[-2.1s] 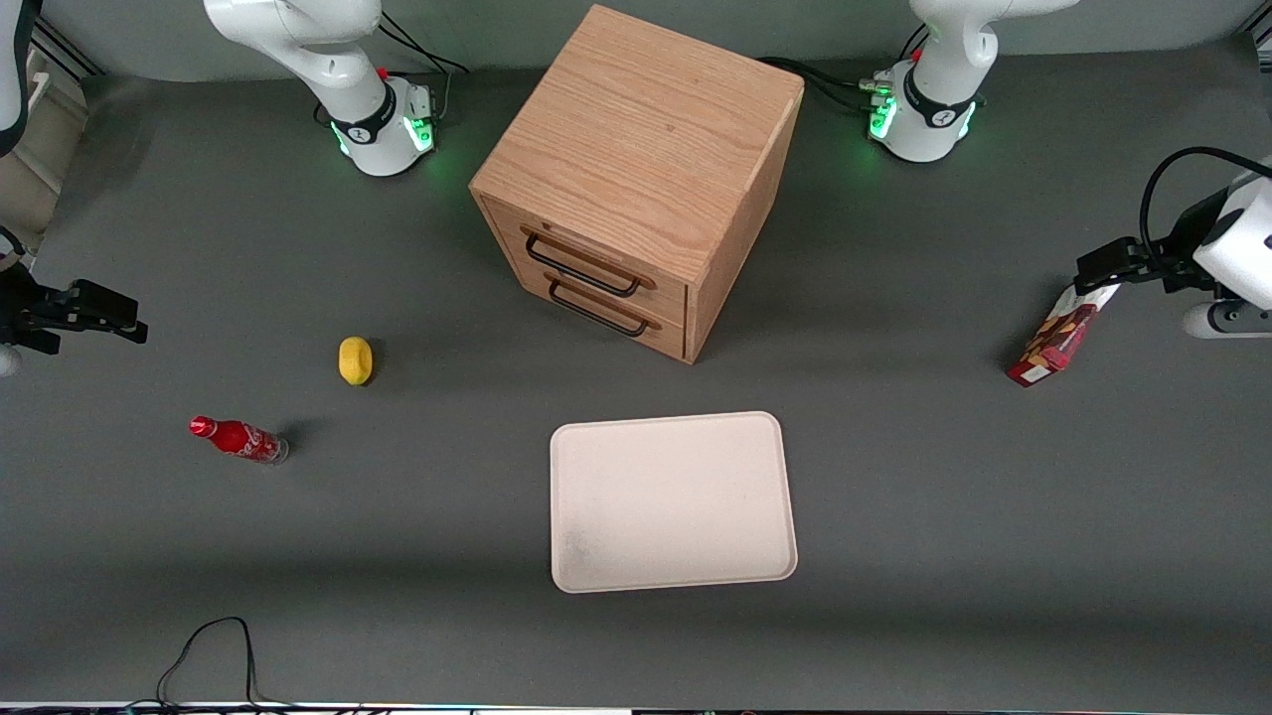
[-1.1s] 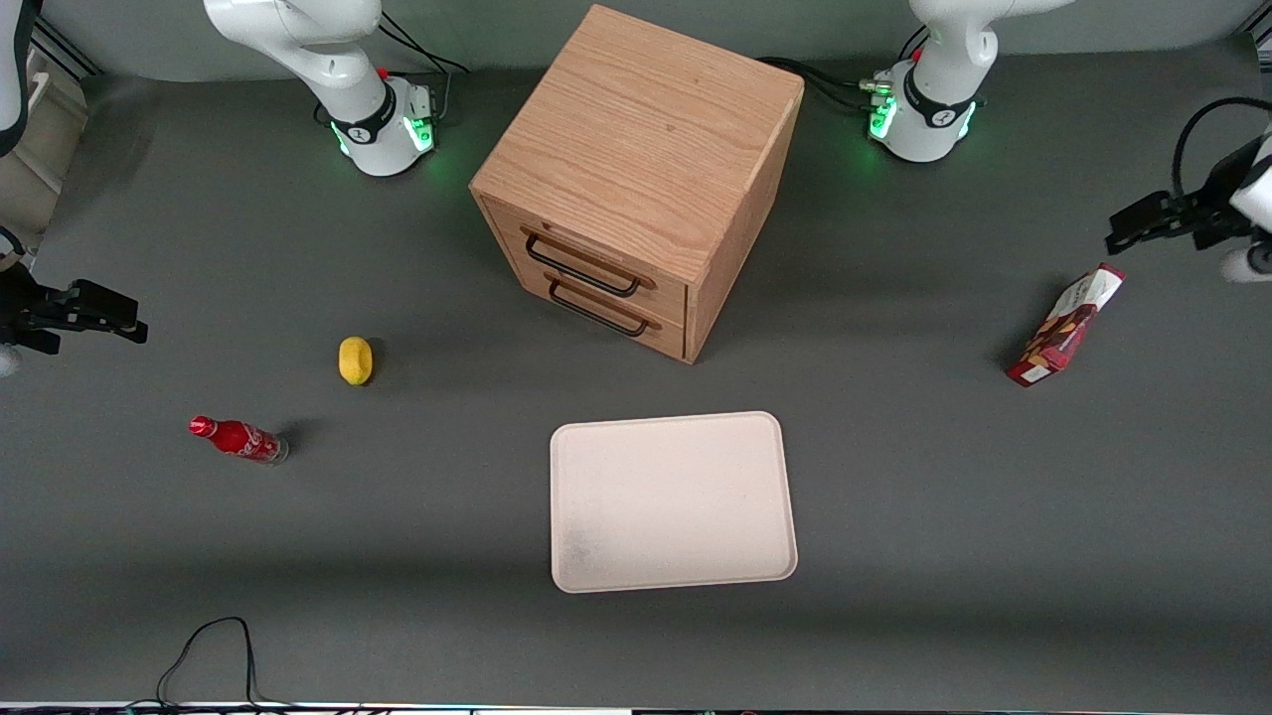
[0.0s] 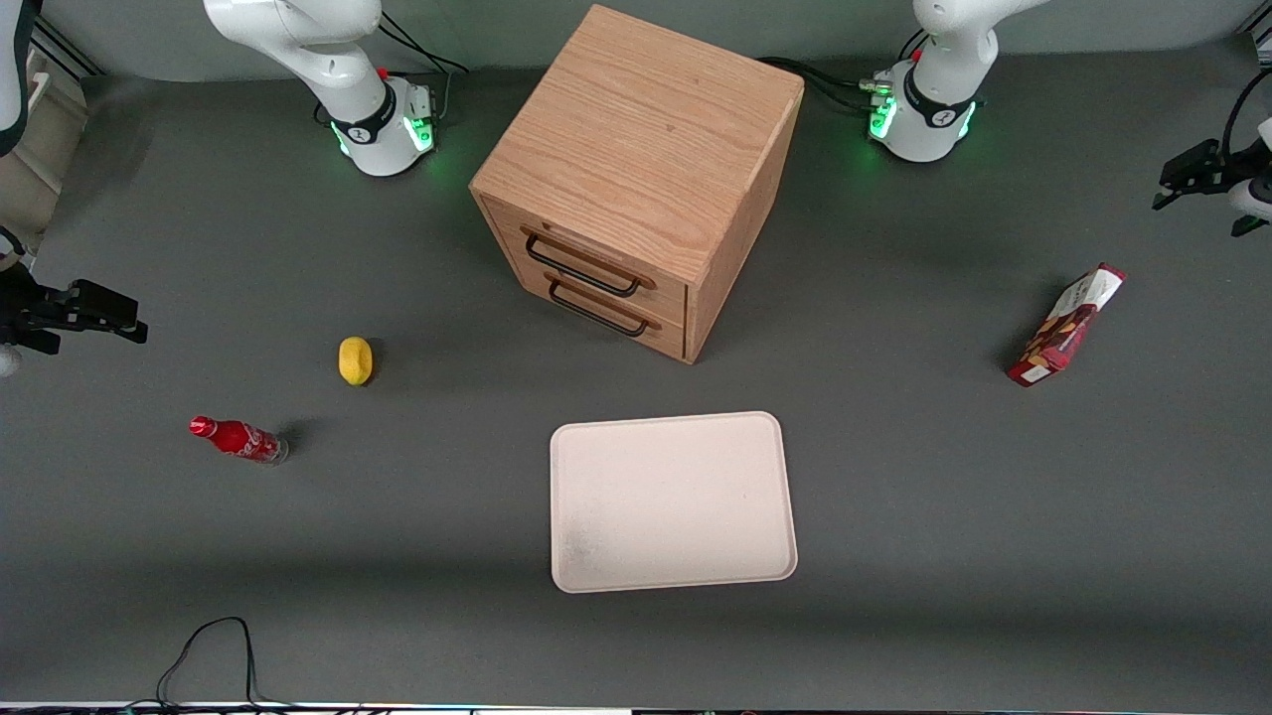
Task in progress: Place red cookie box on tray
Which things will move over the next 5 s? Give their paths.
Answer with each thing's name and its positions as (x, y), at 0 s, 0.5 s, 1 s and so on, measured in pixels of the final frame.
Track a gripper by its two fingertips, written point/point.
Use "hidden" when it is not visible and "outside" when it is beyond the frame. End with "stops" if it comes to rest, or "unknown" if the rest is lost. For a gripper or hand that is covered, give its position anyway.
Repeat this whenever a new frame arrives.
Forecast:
red cookie box: (1065, 326) (1065, 326) (1065, 326) (1065, 326) (1065, 326) (1067, 326) (1076, 324) (1147, 277) (1229, 238) (1179, 277) (1017, 338)
gripper: (1162, 202)/(1235, 229) (1170, 218)/(1238, 251) (1108, 255)/(1168, 285) (1066, 282)/(1118, 311) (1054, 298)/(1105, 327) (1059, 312)/(1087, 328) (1078, 320)/(1079, 321) (1156, 276)/(1158, 277) outside (1198, 280)/(1201, 280) (1016, 348)/(1018, 348)

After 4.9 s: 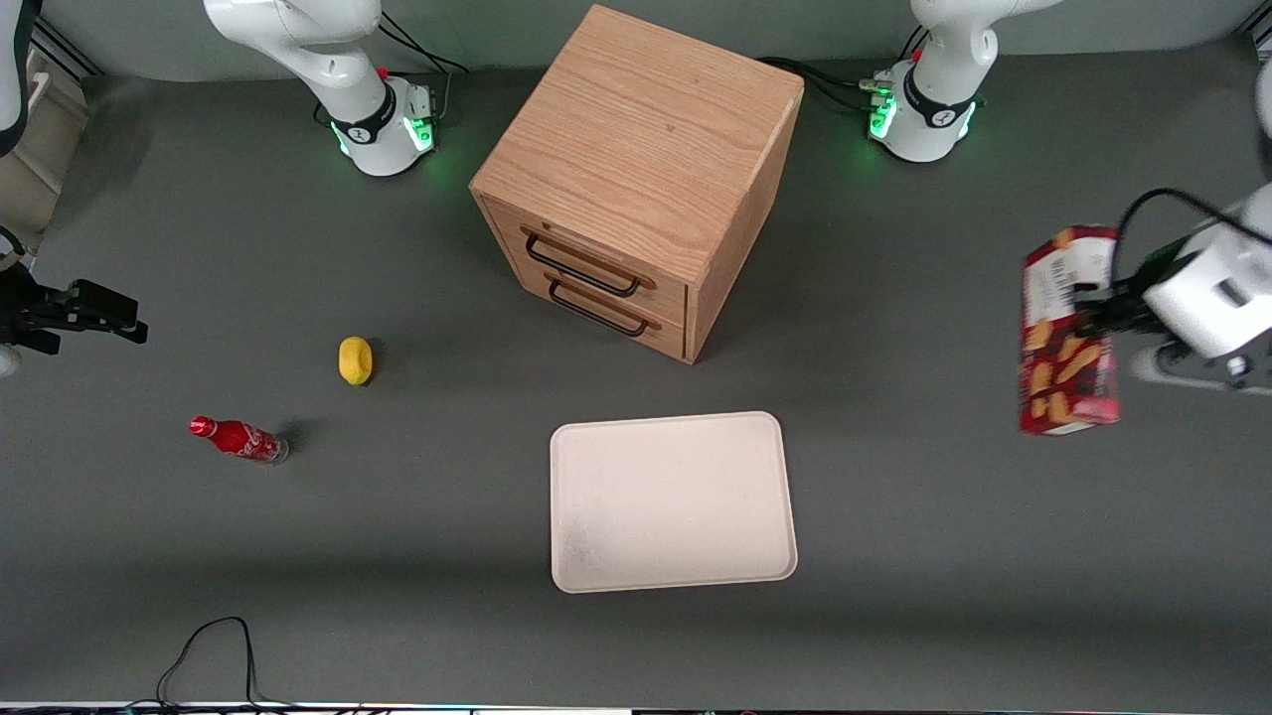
red cookie box: (1069, 330) (884, 359) (797, 405) (784, 448) (773, 469) (765, 482) stops
gripper: (1077, 330)/(1080, 330) (859, 368)/(861, 368) (799, 394)/(801, 394) (777, 457)/(779, 457) (773, 476)/(775, 476) (767, 481)/(769, 481) (755, 486)/(785, 482) (758, 466)/(820, 458) (835, 356)/(915, 343) (971, 328)/(1056, 317) (1012, 339)/(1092, 329)

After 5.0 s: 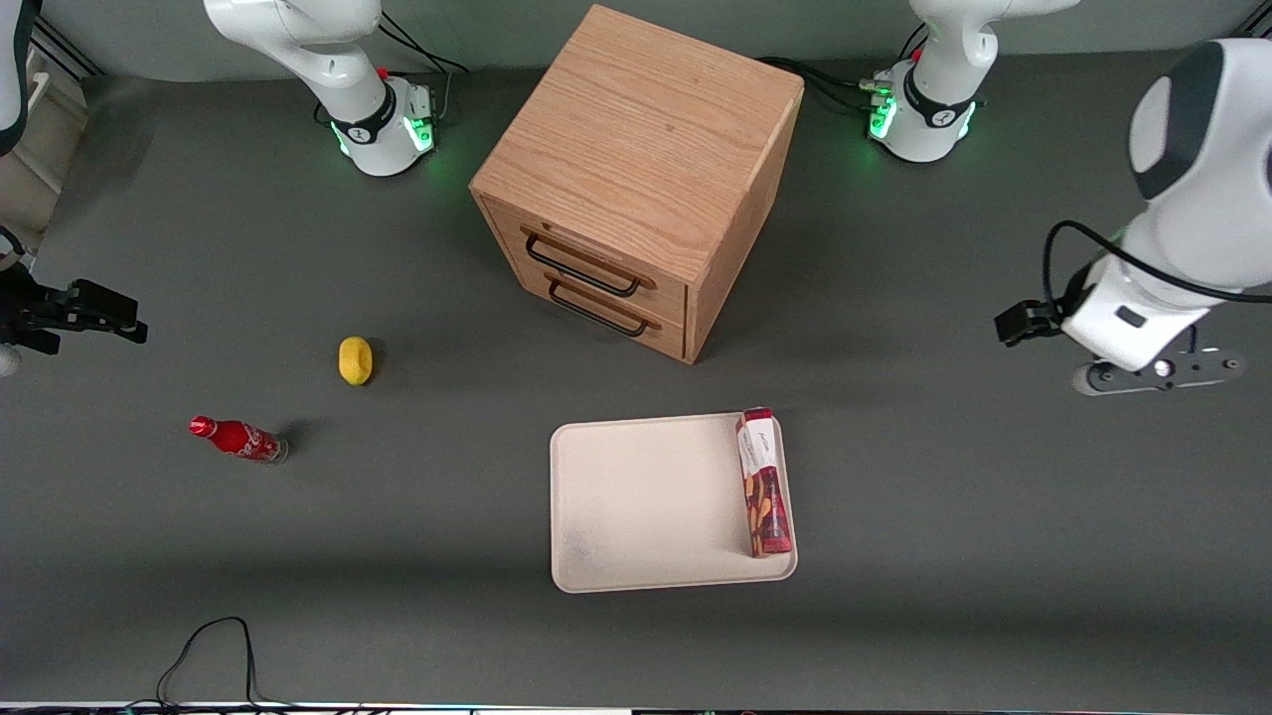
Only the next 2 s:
gripper: (1012, 339)/(1092, 329) (1069, 330)/(1152, 327) (1091, 324)/(1175, 322) (1093, 312)/(1178, 311) (1096, 309)/(1182, 307)

